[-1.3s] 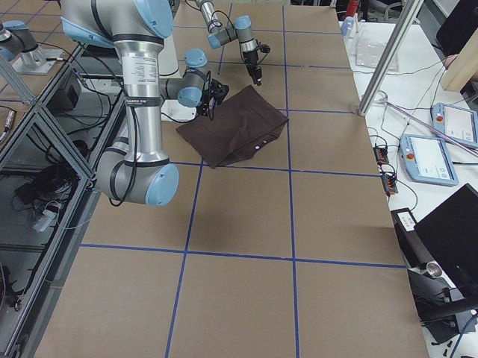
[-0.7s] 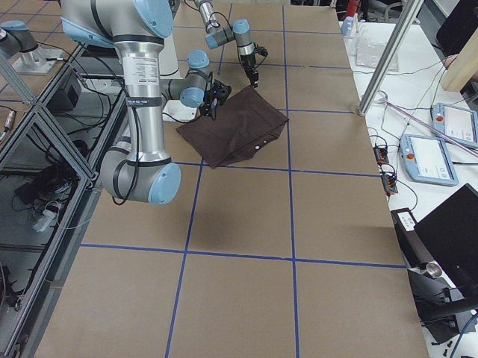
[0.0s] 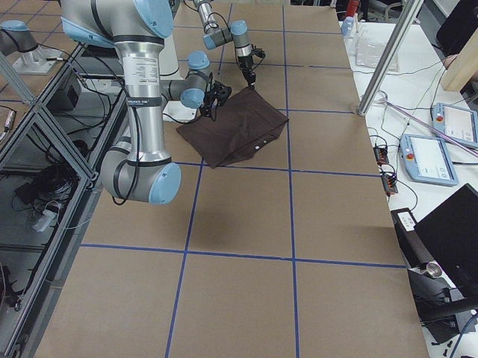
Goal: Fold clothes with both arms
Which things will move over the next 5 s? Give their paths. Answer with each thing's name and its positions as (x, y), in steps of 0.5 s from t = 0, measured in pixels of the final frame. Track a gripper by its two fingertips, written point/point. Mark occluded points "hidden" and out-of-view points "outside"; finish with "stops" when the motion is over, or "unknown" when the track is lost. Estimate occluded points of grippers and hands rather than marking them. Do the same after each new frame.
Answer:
dark brown shirt: (234, 127) (248, 120) (262, 113) (274, 107) stops
robot's left gripper: (251, 89)/(253, 90) (253, 89)/(253, 89) (284, 80)/(284, 80) (315, 83)/(315, 83) (305, 74)/(308, 75) (299, 71)/(302, 72) (299, 71)/(301, 72) (297, 73)/(300, 74) stops
robot's right gripper: (219, 103)/(210, 117) (219, 103)/(210, 117) (221, 103)/(211, 117) (224, 103)/(215, 117) (233, 103)/(224, 117) (238, 109)/(231, 120) (238, 117)/(231, 126) (238, 119)/(233, 126) (238, 120)/(233, 126) (235, 123)/(233, 126) (235, 124)/(234, 125)

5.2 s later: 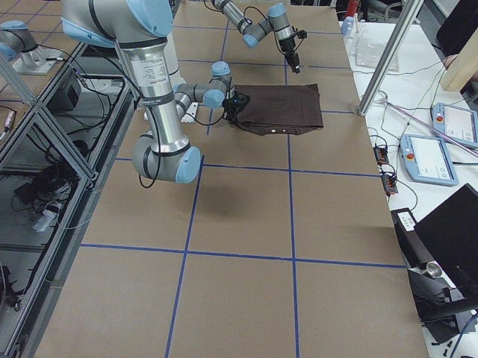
dark brown shirt: (276, 108) (275, 108) (275, 109) (275, 109) (275, 109) (275, 109) (270, 108) (265, 106) (265, 105) (270, 106) (275, 107)
robot's left gripper: (295, 73)/(298, 74) (279, 75)/(283, 75) (247, 81)/(250, 82) (237, 82)/(240, 84) (232, 84)/(235, 86) (231, 85)/(233, 87) (231, 86)/(231, 86) (227, 73)/(227, 73) (233, 64)/(233, 64) (265, 67)/(265, 67) (293, 75)/(293, 75)
robot's right gripper: (235, 123)/(235, 123) (234, 118)/(234, 119) (233, 115)/(233, 115) (233, 114)/(233, 115) (233, 114)/(233, 115) (233, 114)/(233, 114) (233, 113)/(233, 113) (228, 107)/(228, 107) (240, 99)/(239, 100) (268, 102)/(267, 103) (290, 110)/(288, 112)

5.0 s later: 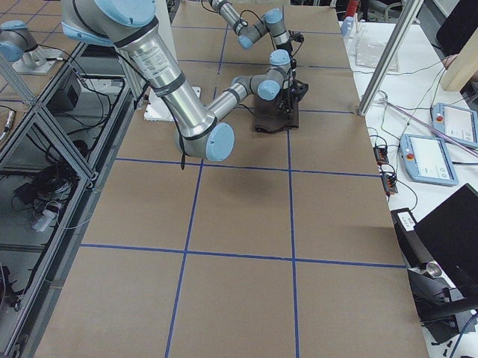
robot's left gripper: (294, 75)/(294, 76) (305, 66)/(309, 68) (296, 58)/(298, 61) (302, 25)/(299, 31) outside outside outside outside outside stops
robot's right gripper: (291, 110)/(289, 112) (311, 103)/(305, 116) (305, 124)/(302, 140) (311, 169)/(314, 189) (302, 198)/(308, 221) (298, 203)/(304, 227) (298, 204)/(303, 228) (294, 204)/(298, 228) (290, 197)/(294, 220) (284, 196)/(288, 220) (280, 198)/(284, 222)

